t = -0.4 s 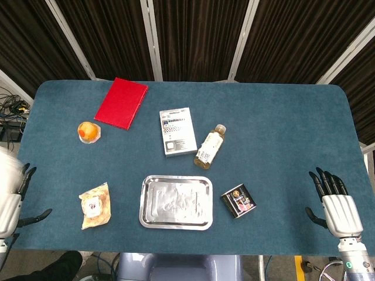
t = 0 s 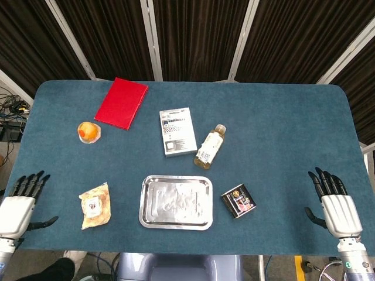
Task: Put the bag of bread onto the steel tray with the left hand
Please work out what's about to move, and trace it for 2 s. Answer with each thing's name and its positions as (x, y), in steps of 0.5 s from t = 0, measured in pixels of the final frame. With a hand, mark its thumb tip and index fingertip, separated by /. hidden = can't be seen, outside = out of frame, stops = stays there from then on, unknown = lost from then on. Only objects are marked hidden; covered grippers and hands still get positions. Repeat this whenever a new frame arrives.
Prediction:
bag of bread: (96, 206) (96, 206) (100, 201) (133, 194) (157, 206)
left robot hand: (58, 217)/(50, 175) (90, 221)/(93, 182) (100, 209)/(97, 184) (131, 202)/(132, 176) (135, 202)/(139, 164)

